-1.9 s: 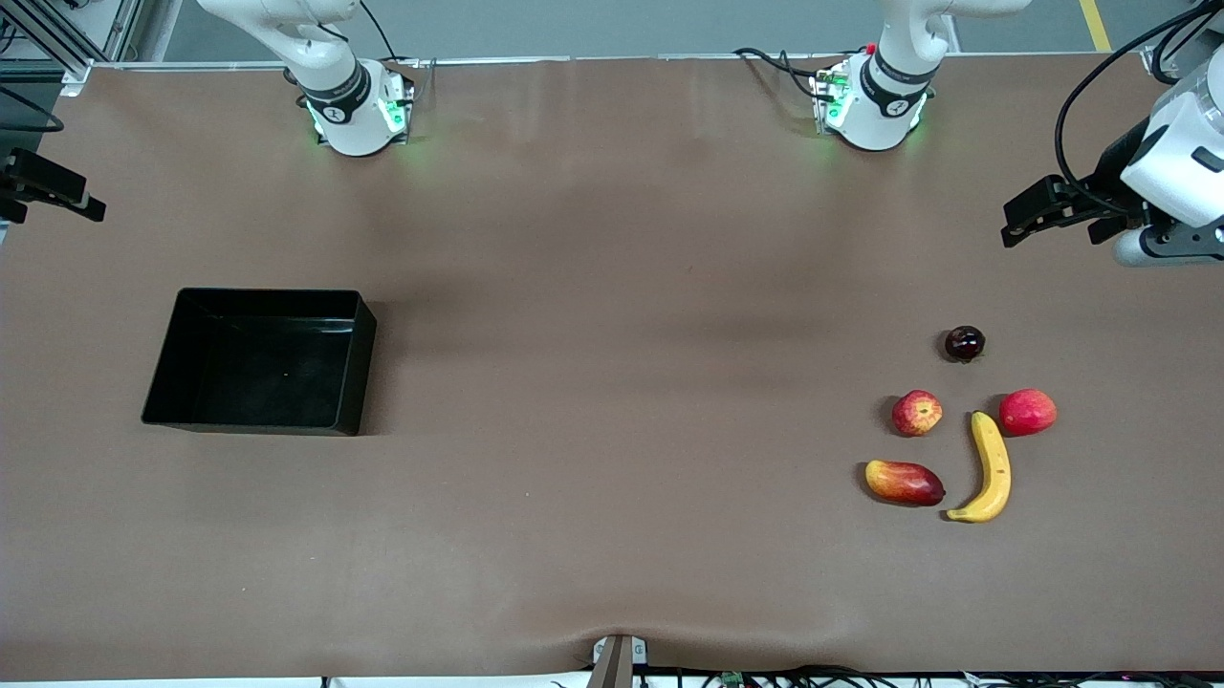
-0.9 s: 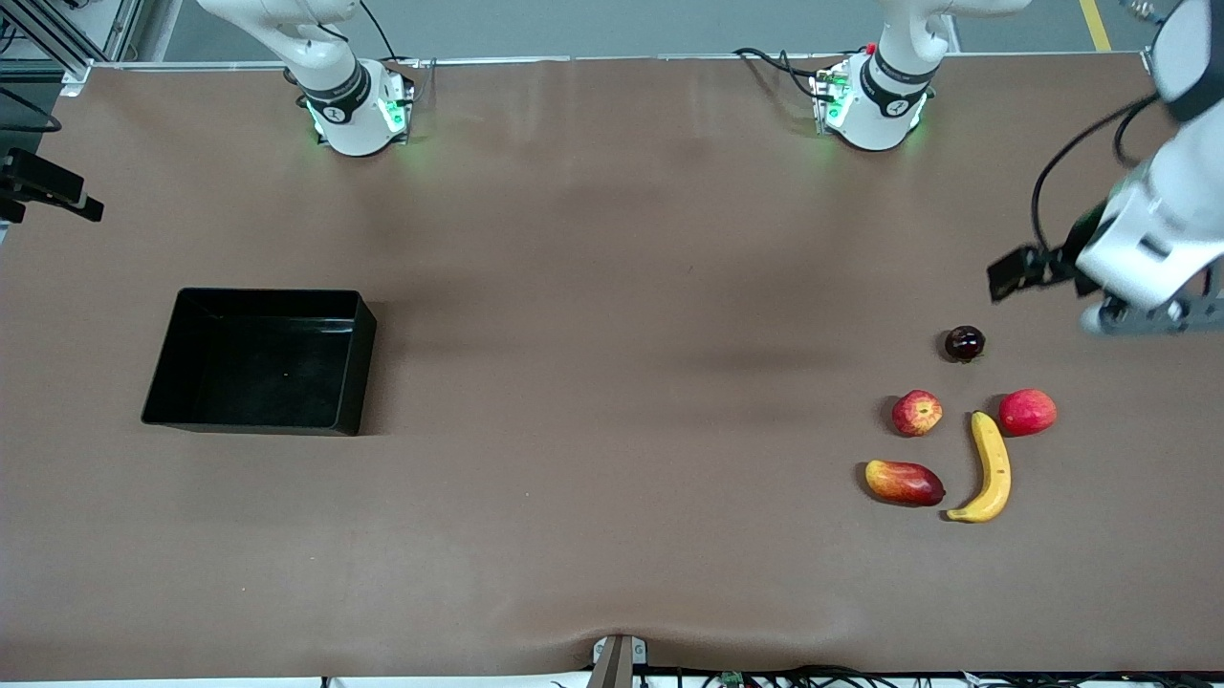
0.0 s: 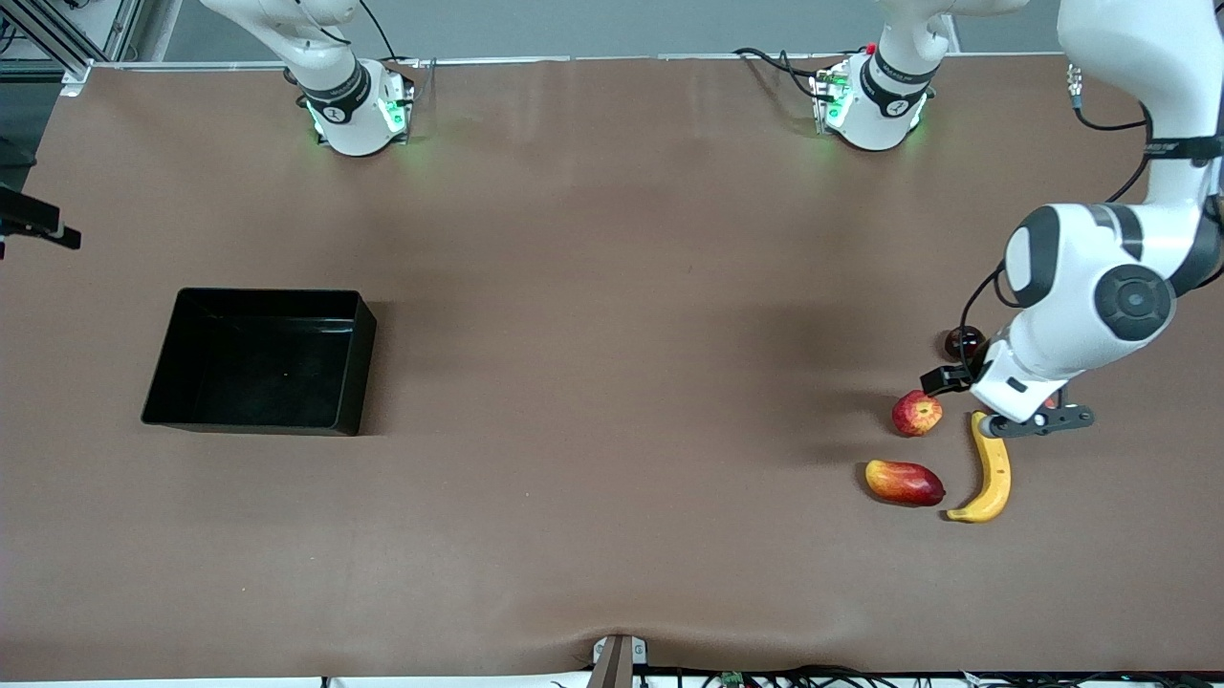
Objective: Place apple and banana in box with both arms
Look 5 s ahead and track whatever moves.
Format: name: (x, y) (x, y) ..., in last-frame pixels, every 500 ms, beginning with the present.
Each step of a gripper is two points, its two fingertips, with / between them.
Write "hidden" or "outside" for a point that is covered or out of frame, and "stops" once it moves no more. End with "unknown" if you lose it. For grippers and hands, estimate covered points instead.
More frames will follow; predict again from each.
black box: (260, 361) (260, 361) (260, 361) (260, 361) (260, 361) (264, 355) (297, 352) (351, 355) (523, 363) (631, 374) (681, 379)
red-yellow apple: (918, 413) (918, 413) (918, 413) (918, 413) (918, 413) (918, 415) (925, 420) (938, 426) (952, 415) (960, 408) (960, 403)
robot's left gripper: (931, 392)/(989, 384) (910, 399)/(964, 393) (899, 407)/(951, 402) (893, 409)/(944, 404) (893, 413)/(944, 408) (892, 420)/(938, 416) (904, 432)/(944, 429) (916, 432)/(958, 428) (927, 423)/(971, 419) (936, 414)/(982, 410) (936, 410)/(983, 405)
robot's right gripper: (5, 251)/(77, 242) (43, 312)/(107, 305) (73, 355)/(129, 351) (118, 372)/(168, 366) (155, 358)/(179, 355) (174, 353)/(177, 353) (174, 359)/(176, 359) (243, 363)/(246, 362) (417, 364)/(420, 364) (533, 363)/(536, 363) (586, 363)/(589, 363)

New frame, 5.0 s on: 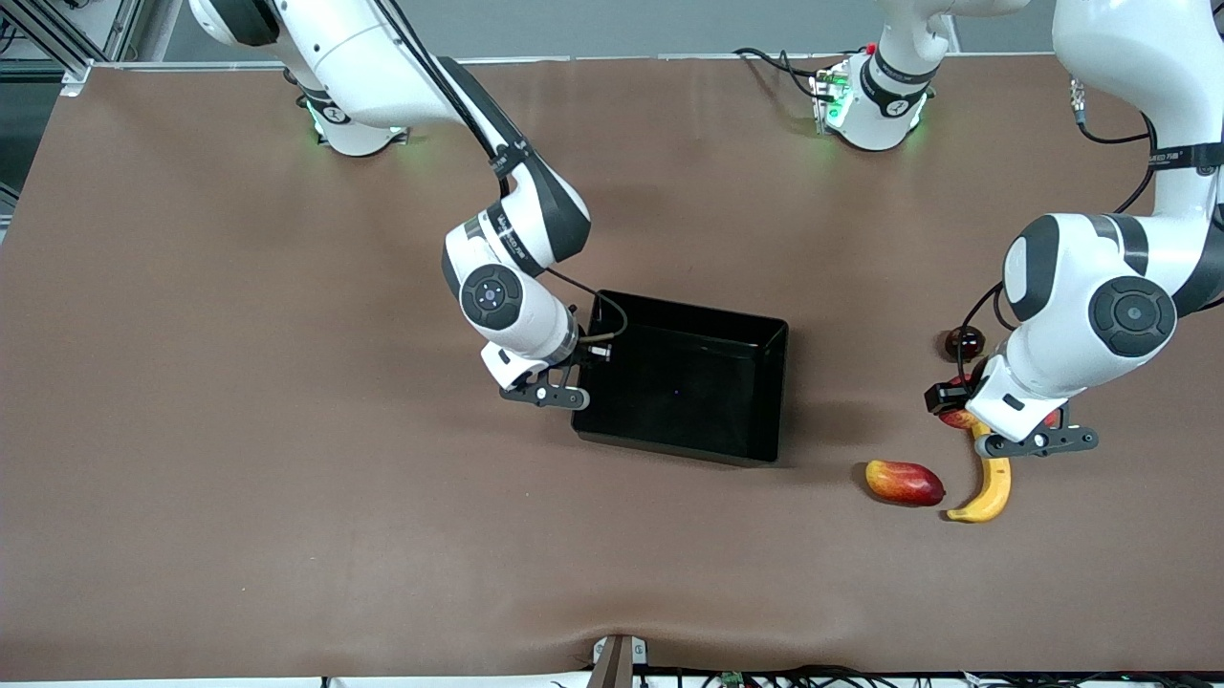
red-yellow apple: (960, 403) (960, 401) (958, 400) (950, 401) (946, 399) (931, 398) (868, 390) hidden hidden hidden (719, 354)
robot's left gripper: (936, 410)/(983, 405) (939, 407)/(986, 403) (932, 407)/(979, 403) (926, 406)/(973, 403) (923, 404)/(970, 401) (910, 405)/(958, 401) (829, 390)/(875, 387) (712, 361)/(754, 358) (712, 364)/(751, 361) (693, 360)/(743, 355) (760, 393)/(821, 389)
robot's right gripper: (586, 362)/(589, 362) (562, 376)/(596, 380) (418, 385)/(477, 400) (247, 335)/(314, 350) (82, 286)/(155, 289) outside/(84, 215) (15, 224)/(98, 219) (22, 221)/(104, 216) (29, 214)/(109, 209) stops

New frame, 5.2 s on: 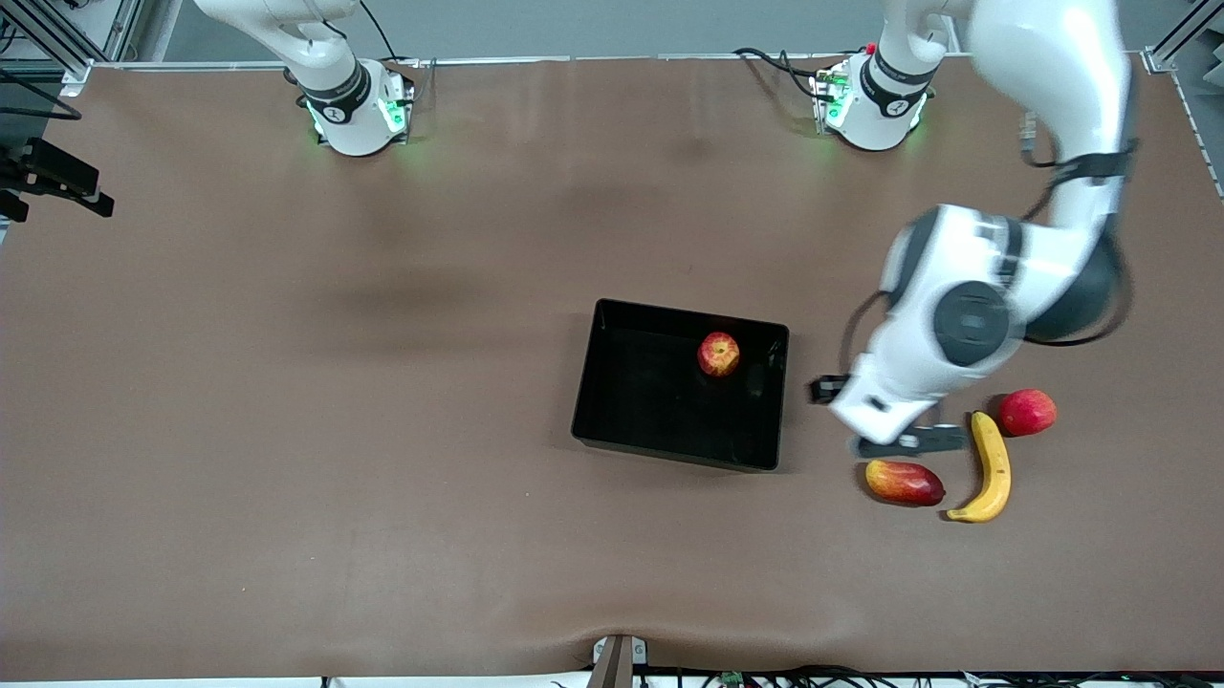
yellow banana: (989, 468) (989, 468) (989, 468) (989, 468) (989, 468) (989, 468) (981, 465) (960, 455) (939, 446) (888, 431) (787, 408)
robot's left gripper: (828, 399)/(891, 392) (902, 393)/(962, 388) (956, 427)/(1017, 433) (966, 461)/(1025, 475) (979, 471)/(1037, 485) (972, 473)/(1014, 484) (993, 483)/(1015, 488) (1012, 468)/(1038, 473) (974, 459)/(999, 461) (899, 448)/(923, 450) (771, 409)/(794, 408)

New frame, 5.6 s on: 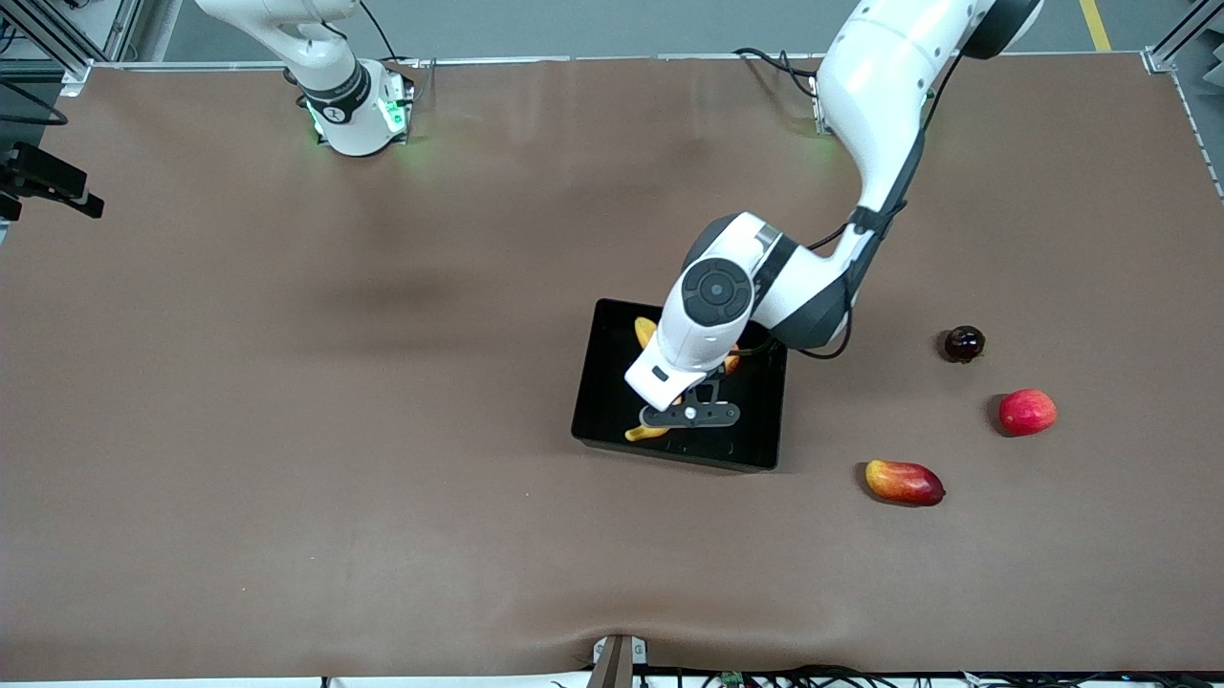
robot's left gripper: (656, 389)/(677, 389) (638, 385)/(658, 385) (647, 386)/(666, 385) (653, 388)/(673, 387) (671, 423)/(721, 418) (830, 433)/(897, 419) (995, 387)/(1073, 369) (1096, 339)/(1181, 331) (1097, 268)/(1183, 261) (1073, 212)/(1159, 208) (1058, 200)/(1144, 197)

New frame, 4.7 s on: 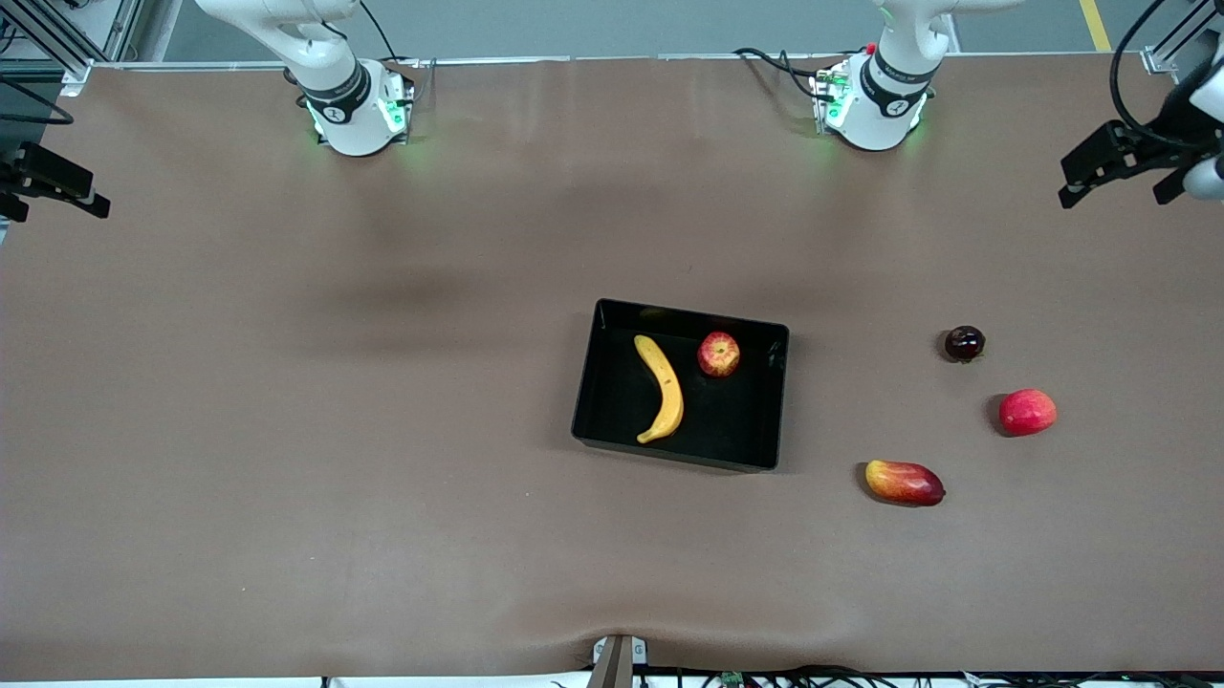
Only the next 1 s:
robot's left gripper: (1064, 203)/(1150, 199) (1051, 201)/(1136, 198) (1008, 213)/(1089, 212)

